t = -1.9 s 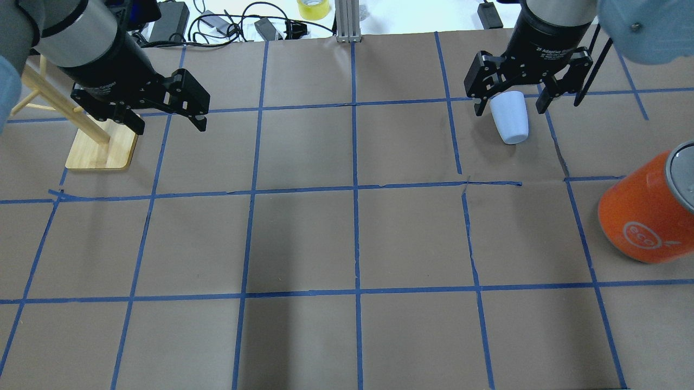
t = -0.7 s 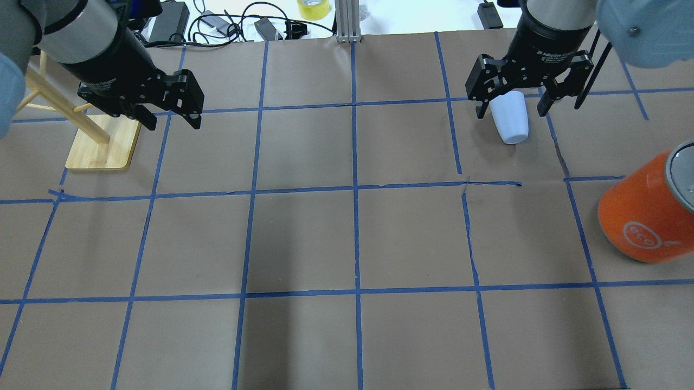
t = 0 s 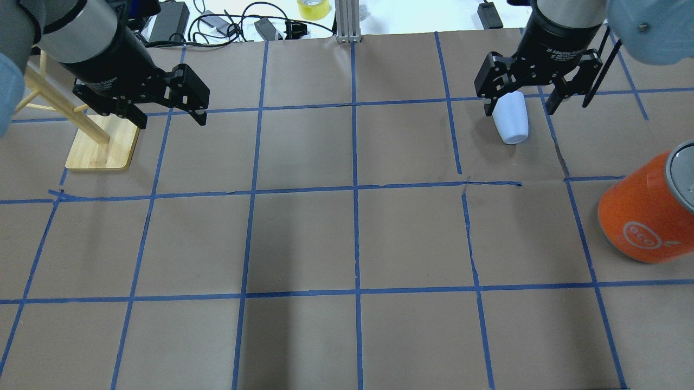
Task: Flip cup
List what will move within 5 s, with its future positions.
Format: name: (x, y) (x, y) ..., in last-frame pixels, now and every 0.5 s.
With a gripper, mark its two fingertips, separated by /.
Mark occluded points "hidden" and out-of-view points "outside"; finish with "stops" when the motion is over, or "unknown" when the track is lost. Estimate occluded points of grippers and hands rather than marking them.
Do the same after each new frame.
pale blue cup: (510, 117) (510, 117) (510, 117) (510, 117) (510, 117) (510, 118) (510, 118) (511, 115) (495, 108) (424, 113) (361, 124)
robot's right gripper: (490, 111)/(546, 110) (520, 104)/(573, 106) (502, 115)/(547, 115) (500, 128)/(541, 123) (497, 130)/(536, 125) (496, 120)/(534, 115) (493, 120)/(530, 115) (497, 122)/(528, 118) (492, 109)/(521, 101) (421, 120)/(439, 98) (364, 140)/(367, 112)

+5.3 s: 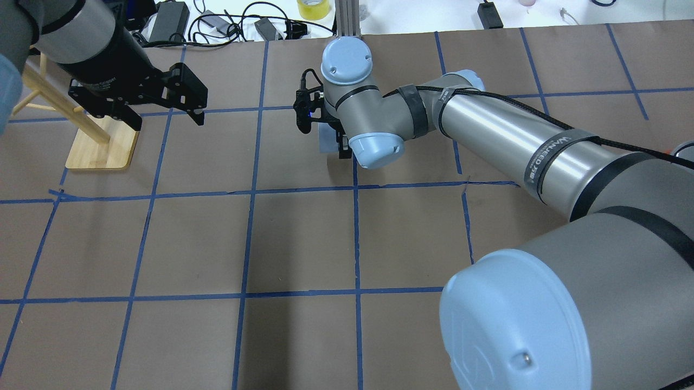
pale blue cup: (338, 138) (324, 152) (320, 156) (318, 160) stops
robot's left gripper: (143, 125)/(201, 120) (143, 125)/(201, 120) (143, 126)/(200, 120) (143, 126)/(201, 121) (143, 127)/(201, 121) (155, 139)/(208, 131) (203, 148)/(242, 132) (251, 152)/(279, 134) (271, 160)/(295, 141) (285, 164)/(306, 144) (294, 162)/(313, 142)
robot's right gripper: (344, 151)/(343, 123) (327, 164)/(324, 137) (323, 171)/(320, 143) (323, 174)/(320, 142) (333, 154)/(336, 117) (348, 138)/(373, 106) (417, 112)/(460, 99) (464, 110)/(517, 108) (492, 117)/(548, 117) (490, 112)/(547, 112) (486, 109)/(543, 111)

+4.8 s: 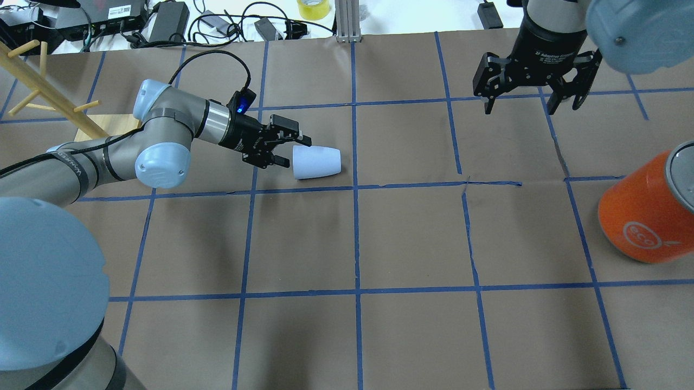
pale blue cup: (317, 161) (317, 161) (316, 159) (287, 147) (253, 136) (205, 126) (195, 128) stops
robot's left gripper: (290, 163)/(310, 143) (300, 162)/(316, 144) (311, 152)/(314, 149) (305, 136)/(307, 134) (257, 127)/(260, 126) (213, 120)/(217, 120) (204, 129)/(207, 130) (190, 122)/(208, 127) (171, 106)/(210, 113) (159, 112)/(209, 119) (134, 107)/(192, 114)
robot's right gripper: (489, 110)/(546, 111) (481, 109)/(538, 111) (477, 109)/(532, 112) (477, 111)/(532, 114) stops

